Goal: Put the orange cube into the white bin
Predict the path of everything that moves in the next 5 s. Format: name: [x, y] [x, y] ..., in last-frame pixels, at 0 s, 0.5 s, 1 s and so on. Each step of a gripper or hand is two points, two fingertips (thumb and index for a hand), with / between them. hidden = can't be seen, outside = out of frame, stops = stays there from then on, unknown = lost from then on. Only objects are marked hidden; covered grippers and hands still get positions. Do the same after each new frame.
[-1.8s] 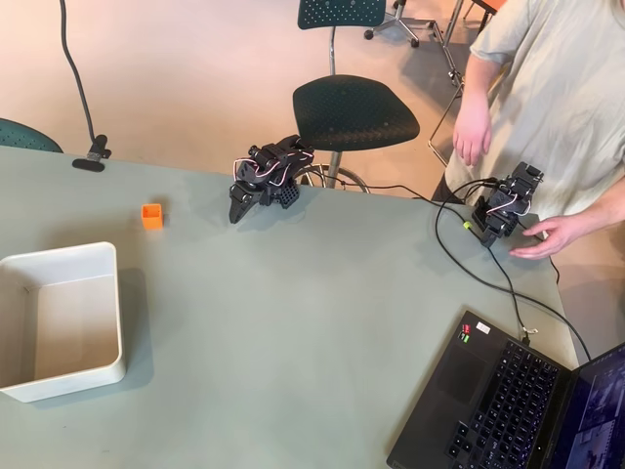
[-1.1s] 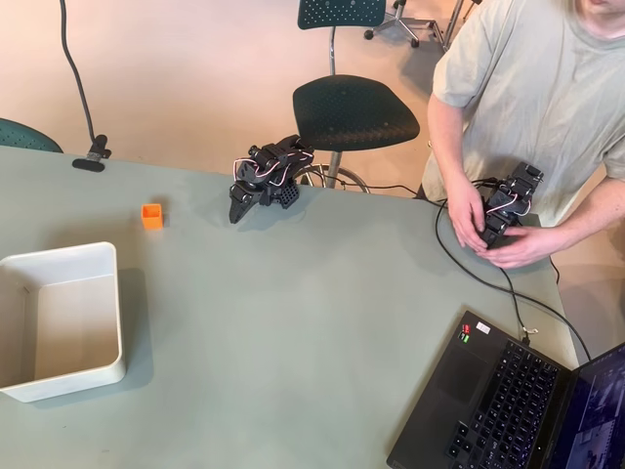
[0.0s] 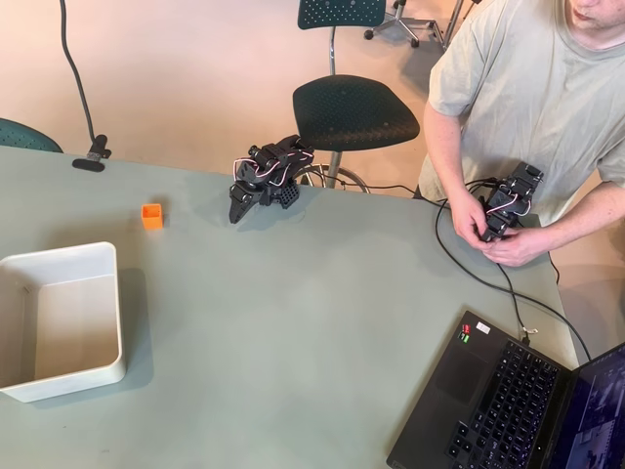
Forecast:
orange cube: [151, 216] [151, 216] [151, 216] [151, 216] [151, 216] [151, 216] [151, 216] [151, 216] [156, 216] [156, 216] [121, 208]
left gripper: [230, 222]/[233, 223] [224, 205]/[227, 207] [186, 173]/[188, 175] [155, 189]/[173, 191] [132, 204]/[164, 205] [134, 212]/[171, 212] [132, 215]/[168, 215] [132, 213]/[167, 213] [143, 215]/[169, 214] [144, 216]/[167, 215] [107, 203]/[131, 209]
right gripper: [479, 241]/[484, 245] [482, 221]/[487, 226] [460, 199]/[465, 208] [427, 214]/[437, 223] [400, 228]/[415, 237] [394, 236]/[411, 244] [389, 238]/[405, 245] [387, 237]/[403, 245] [394, 241]/[406, 247] [393, 237]/[405, 245] [396, 235]/[404, 245]
hand on the left: [483, 234]/[487, 247] [503, 202]/[514, 219] [470, 191]/[478, 208] [436, 207]/[443, 224] [408, 222]/[413, 240] [401, 231]/[408, 248] [395, 232]/[402, 249] [394, 232]/[402, 249] [398, 235]/[406, 251] [397, 232]/[406, 248] [406, 224]/[414, 242]
hand on the right: [506, 232]/[481, 249] [503, 219]/[482, 228] [481, 211]/[457, 217] [461, 216]/[439, 228] [445, 222]/[424, 238] [439, 227]/[422, 244] [434, 228]/[417, 245] [432, 228]/[416, 245] [432, 230]/[415, 248] [430, 229]/[412, 247] [421, 238]/[400, 247]

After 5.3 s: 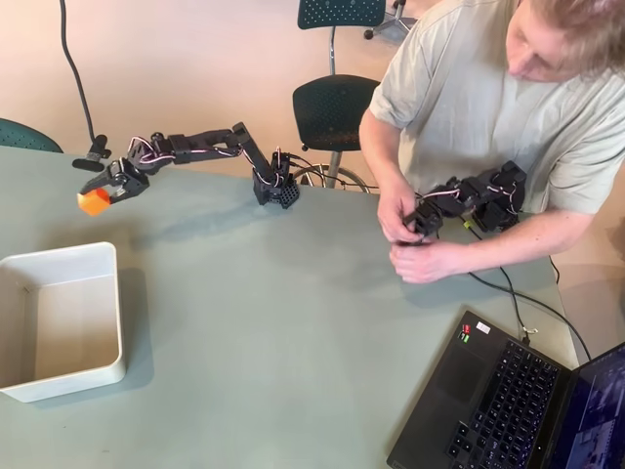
orange cube: [94, 201] [85, 237] [98, 261] [91, 251] [92, 272] [43, 291] stops
left gripper: [79, 192]/[103, 205] [72, 228]/[96, 242] [84, 253]/[108, 265] [77, 243]/[98, 263] [74, 230]/[94, 261] [76, 224]/[95, 258] [89, 220]/[102, 237] [148, 218]/[152, 226] [212, 218]/[215, 220] [231, 223]/[234, 224] [232, 232]/[235, 234]
right gripper: [398, 234]/[404, 246] [408, 280]/[414, 288] [426, 297]/[431, 308] [416, 264]/[431, 293] [413, 255]/[435, 293] [422, 251]/[445, 288] [467, 260]/[476, 277] [523, 252]/[527, 258] [515, 238]/[519, 243] [507, 250]/[511, 254] [502, 255]/[505, 259]
hand on the left: [413, 219]/[421, 238] [429, 259]/[437, 278] [433, 274]/[444, 297] [426, 272]/[434, 291] [422, 269]/[435, 292] [432, 263]/[444, 285] [480, 255]/[477, 274] [550, 233]/[542, 256] [533, 217]/[533, 240] [516, 230]/[517, 249] [505, 240]/[507, 257]
hand on the right: [415, 244]/[392, 248] [422, 283]/[403, 291] [440, 298]/[420, 313] [441, 287]/[424, 300] [447, 288]/[428, 303] [455, 283]/[438, 297] [477, 274]/[462, 286] [510, 259]/[501, 269] [512, 235]/[498, 243] [508, 246]/[489, 256] [508, 250]/[485, 263]

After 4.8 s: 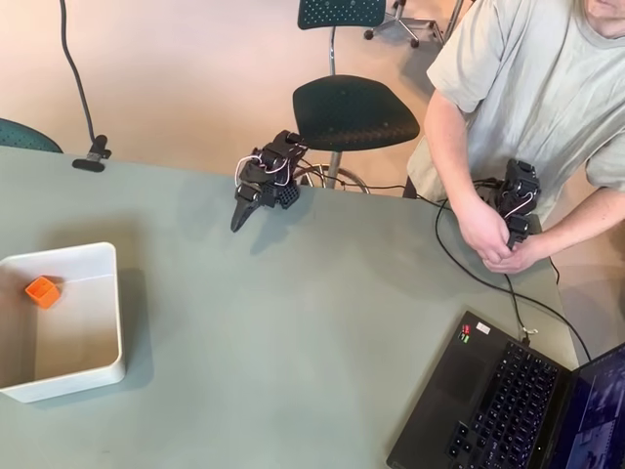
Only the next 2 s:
right gripper: [504, 254]/[508, 258] [498, 256]/[502, 260] [494, 257]/[498, 261] [489, 258]/[494, 262] [486, 262]/[491, 266]
hand on the left: [508, 238]/[509, 256] [502, 241]/[504, 259] [497, 243]/[499, 260] [477, 233]/[479, 250] [440, 186]/[435, 202]
hand on the right: [507, 250]/[484, 261] [509, 250]/[486, 266] [509, 248]/[484, 265] [514, 246]/[483, 261] [520, 243]/[508, 270]

